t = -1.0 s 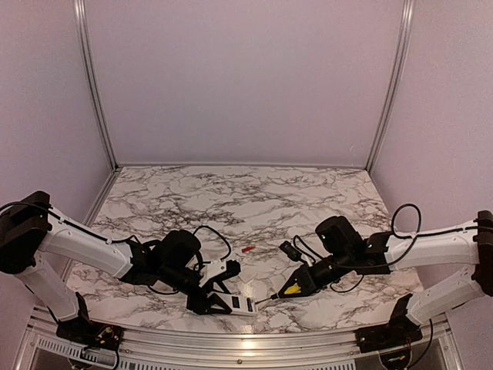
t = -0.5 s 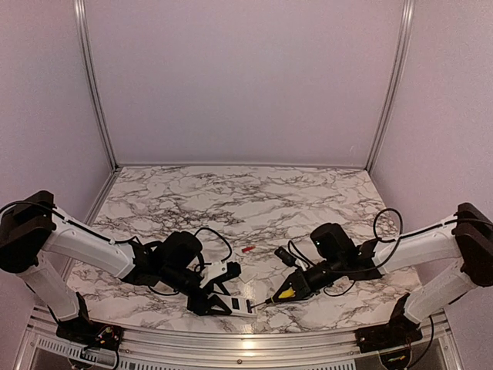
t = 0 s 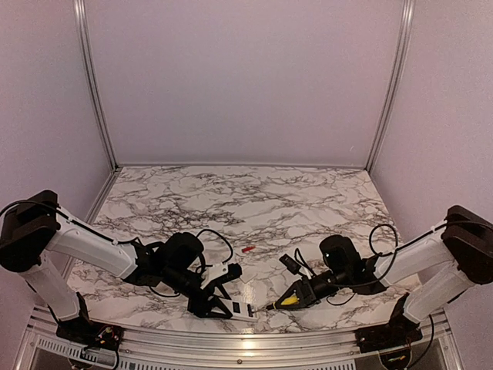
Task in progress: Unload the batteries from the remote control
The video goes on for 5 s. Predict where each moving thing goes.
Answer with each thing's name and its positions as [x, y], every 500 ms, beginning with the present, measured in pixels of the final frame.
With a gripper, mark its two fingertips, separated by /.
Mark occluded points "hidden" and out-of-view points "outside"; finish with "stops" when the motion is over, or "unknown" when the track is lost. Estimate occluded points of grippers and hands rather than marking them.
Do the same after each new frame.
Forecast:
white remote control: [233, 310] [235, 314] [238, 312] [235, 319] [236, 320] [244, 308] [239, 293] [223, 279] [206, 271] [189, 262] [186, 261]
yellow screwdriver: [283, 304] [286, 308] [289, 306] [284, 315] [283, 316] [290, 303] [296, 275] hidden hidden hidden hidden
black battery: [250, 311] [252, 313] [255, 311] [262, 294] [272, 283] [280, 278] [285, 276] stops
robot's left gripper: [230, 303]/[231, 316] [232, 307]/[233, 317] [234, 307]/[235, 314] [232, 318]/[233, 318] [231, 323]/[232, 320] [239, 306]/[241, 309] [236, 295]/[237, 303] [213, 267]/[218, 279] [186, 245]/[199, 255] [177, 251]/[192, 258] [173, 249]/[193, 257]
robot's right gripper: [276, 306]/[277, 306] [279, 308]/[279, 308] [282, 306]/[282, 306] [276, 316]/[277, 315] [274, 320]/[275, 319] [283, 306]/[284, 304] [288, 273]/[290, 272] [295, 256]/[298, 254] [311, 244]/[315, 243] [306, 247]/[309, 247] [305, 248]/[308, 247]

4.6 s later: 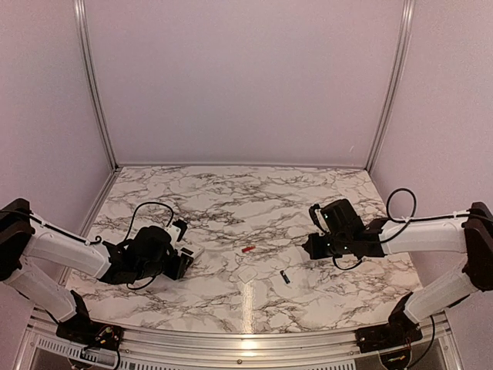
yellow screwdriver: hidden hidden [307, 264] [310, 264] [318, 261] stops
robot's left gripper: [177, 252]/[191, 259] [171, 248]/[193, 257] [161, 225]/[189, 235] [126, 193]/[157, 202] [99, 189]/[127, 191] [97, 203]/[123, 202] [100, 195]/[125, 194] [97, 197]/[122, 195] stops
robot's right gripper: [305, 247]/[309, 247] [305, 248]/[308, 248] [304, 254]/[316, 252] [306, 219]/[332, 215] [324, 199]/[350, 196] [328, 194]/[353, 187] [328, 184]/[353, 179] [329, 192]/[354, 183] [349, 201]/[373, 197] [352, 205]/[377, 201] [352, 206]/[377, 200]

